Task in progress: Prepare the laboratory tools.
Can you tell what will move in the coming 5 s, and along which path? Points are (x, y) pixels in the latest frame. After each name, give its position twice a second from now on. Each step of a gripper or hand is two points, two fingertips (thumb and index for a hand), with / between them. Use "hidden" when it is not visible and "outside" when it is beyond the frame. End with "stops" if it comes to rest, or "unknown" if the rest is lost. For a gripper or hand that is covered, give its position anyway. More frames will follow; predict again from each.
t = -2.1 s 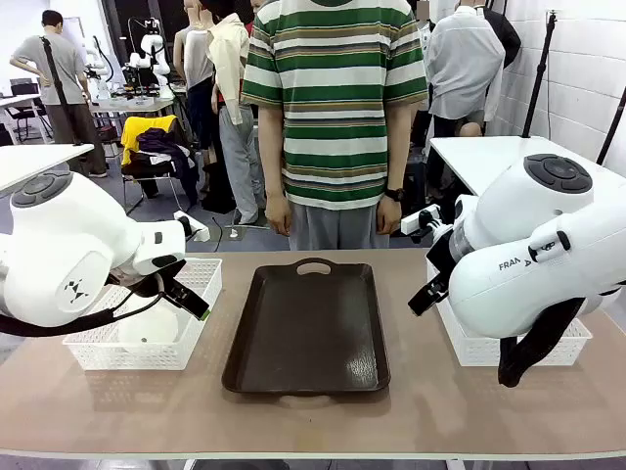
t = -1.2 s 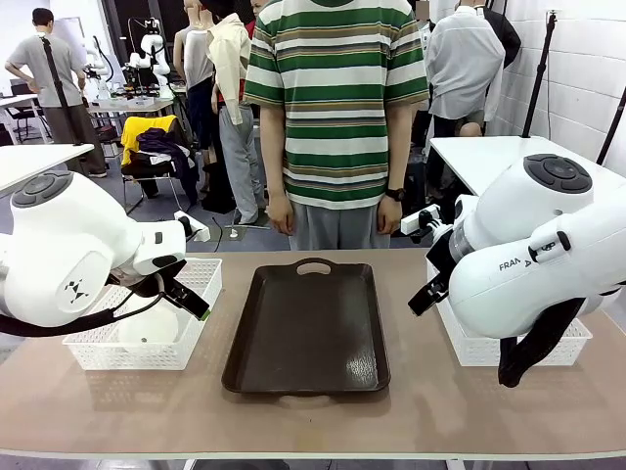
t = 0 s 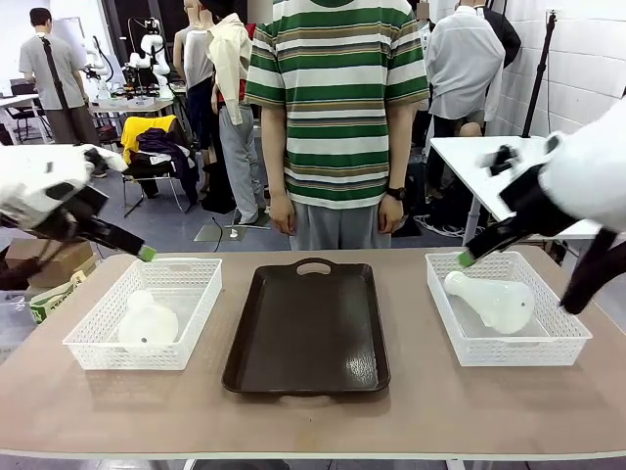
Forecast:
hand on the left: (294, 228)/(291, 235) (294, 228)/(291, 235) (294, 228)/(290, 234) (293, 227)/(289, 234) (291, 227)/(288, 234) (289, 227)/(286, 234) (285, 227)/(282, 234) (269, 228)/(266, 235) (271, 228)/(269, 235) (282, 228)/(279, 235) (290, 227)/(286, 234)
hand on the right: (379, 227)/(383, 234) (379, 227)/(383, 233) (379, 227)/(383, 233) (378, 227)/(382, 233) (378, 226)/(381, 233) (406, 220)/(423, 230) (426, 214)/(455, 226) (415, 212)/(444, 223) (412, 214)/(439, 227) stops
robot's left gripper: (148, 256)/(119, 245) (90, 270)/(71, 267) (75, 273)/(56, 273) (84, 269)/(65, 270) stops
robot's right gripper: (500, 248)/(467, 259) (574, 226)/(543, 224) (587, 232)/(559, 224) (587, 234)/(557, 226) (587, 234)/(558, 226) (588, 233)/(558, 225) (588, 233)/(559, 225) (588, 233)/(559, 226) (588, 233)/(559, 226) (586, 228)/(556, 224) (524, 213)/(496, 228)

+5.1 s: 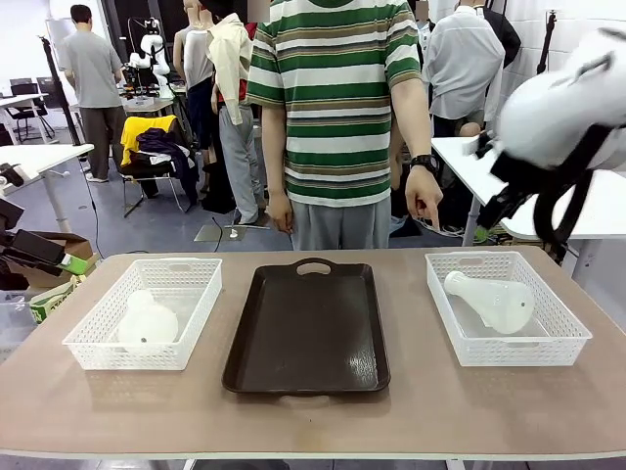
hand on the left: (291, 227)/(288, 234) (292, 227)/(289, 234) (293, 228)/(289, 234) (293, 228)/(289, 235) (291, 228)/(288, 235) (292, 228)/(288, 235) (292, 228)/(289, 235) (293, 223)/(291, 232) (287, 216)/(282, 232) (276, 219)/(269, 240) (271, 221)/(264, 244)
hand on the right: (415, 216)/(437, 230) (403, 221)/(417, 232) (386, 227)/(390, 234) (386, 227)/(389, 234) (385, 228)/(388, 235) (387, 229)/(390, 236) (387, 229)/(389, 236) (385, 229)/(388, 235) (380, 226)/(382, 233) (371, 222)/(373, 229) (369, 220)/(369, 226)
robot's right gripper: (509, 217)/(483, 234) (489, 245)/(465, 266) (482, 265)/(459, 285) (478, 273)/(456, 291) (475, 279)/(453, 296) (472, 281)/(451, 297) (465, 290)/(452, 298) stops

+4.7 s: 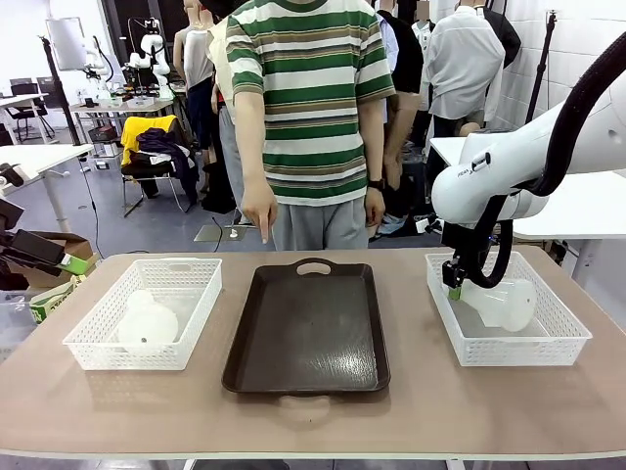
translucent white conical flask: (497, 301) (497, 301) (497, 301) (498, 290) (501, 236) (440, 217) (366, 240) (343, 258) (334, 272) stops
hand on the left: (272, 221)/(265, 244) (272, 221)/(265, 243) (275, 219)/(267, 241) (278, 219)/(270, 240) (282, 220)/(274, 240) (280, 218)/(272, 236) (284, 166)/(272, 175) (283, 135)/(275, 131) (281, 111)/(278, 95) (278, 117)/(272, 94) (277, 113)/(275, 99)
hand on the right: (368, 220)/(369, 227) (370, 219)/(371, 226) (375, 220)/(376, 227) (378, 223)/(380, 230) (382, 224)/(385, 231) (382, 226)/(385, 233) (382, 225)/(385, 231) (380, 223)/(382, 230) (377, 221)/(379, 228) (367, 220)/(369, 227) (374, 223)/(376, 230)
robot's right gripper: (466, 289)/(454, 298) (466, 289)/(454, 298) (466, 289)/(454, 298) (467, 289)/(454, 297) (476, 233)/(460, 240) (416, 199)/(399, 208) (331, 226)/(316, 237) (310, 269)/(296, 278) stops

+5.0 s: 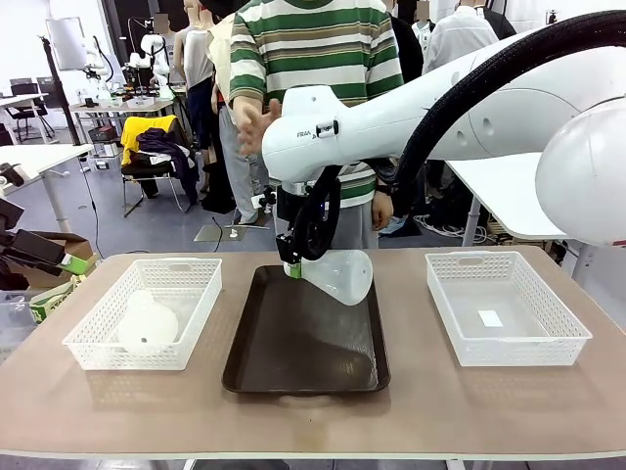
translucent white conical flask: (335, 274) (335, 274) (335, 274) (335, 274) (335, 274) (335, 274) (335, 274) (335, 274) (335, 274) (333, 271) (317, 250)
hand on the left: (277, 113)/(275, 99) outside outside (246, 162)/(268, 184) (271, 146)/(286, 162) (245, 160)/(258, 190) (263, 150)/(276, 173) (247, 140)/(256, 178) (241, 137)/(249, 178) (245, 128)/(251, 172) (277, 184)/(275, 205)
robot's right gripper: (310, 267)/(296, 276) (310, 267)/(296, 276) (310, 267)/(296, 276) (310, 267)/(296, 276) (310, 267)/(296, 276) (310, 267)/(296, 276) (310, 267)/(296, 276) (310, 267)/(296, 276) (310, 267)/(296, 276) (308, 262)/(294, 270) (295, 222)/(284, 227)

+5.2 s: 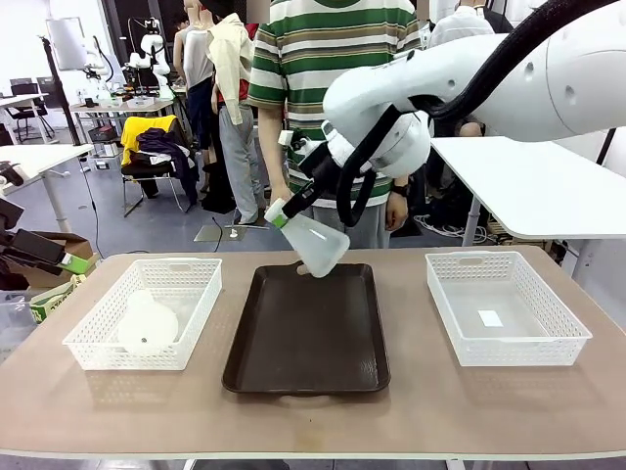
translucent white conical flask: (311, 241) (295, 237) (293, 253) (291, 256) (289, 260) (289, 266) (289, 270) stops
hand on the left: (291, 207)/(285, 217) (293, 226)/(289, 233) stops
robot's right gripper: (285, 219)/(276, 224) (270, 200)/(269, 210) (281, 218)/(288, 233) (280, 219)/(283, 229) (274, 227)/(276, 234) (275, 235)/(277, 243) (275, 235)/(278, 242) (279, 243)/(284, 255) (286, 243)/(290, 255) stops

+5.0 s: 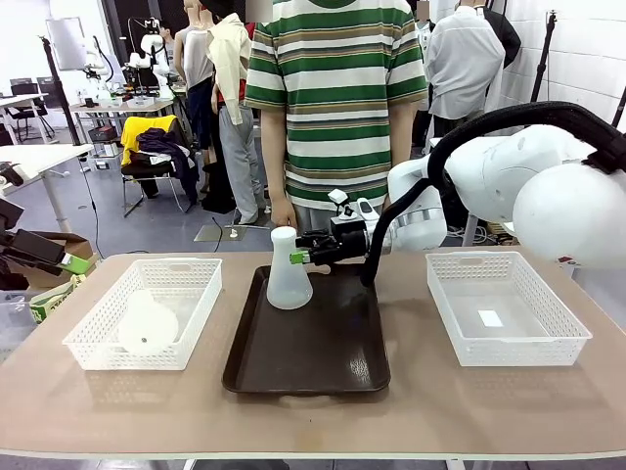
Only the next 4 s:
hand on the left: (295, 227)/(291, 234) (295, 227)/(291, 234) (295, 227)/(291, 234) (294, 227)/(291, 234) (265, 201)/(259, 203) (237, 174)/(227, 172) (214, 193)/(192, 198) (203, 214)/(174, 225) (201, 214)/(171, 226)
hand on the right: outside (382, 227)/(385, 234) (382, 227)/(385, 234) (382, 227)/(385, 234) (381, 226)/(384, 233) (380, 226)/(383, 232) (377, 223)/(379, 230) (370, 222)/(372, 229) (367, 221)/(369, 228)
robot's right gripper: (285, 246)/(290, 258) (290, 241)/(294, 253) (357, 187)/(359, 201) (446, 173)/(442, 187) (460, 187)/(456, 200) stops

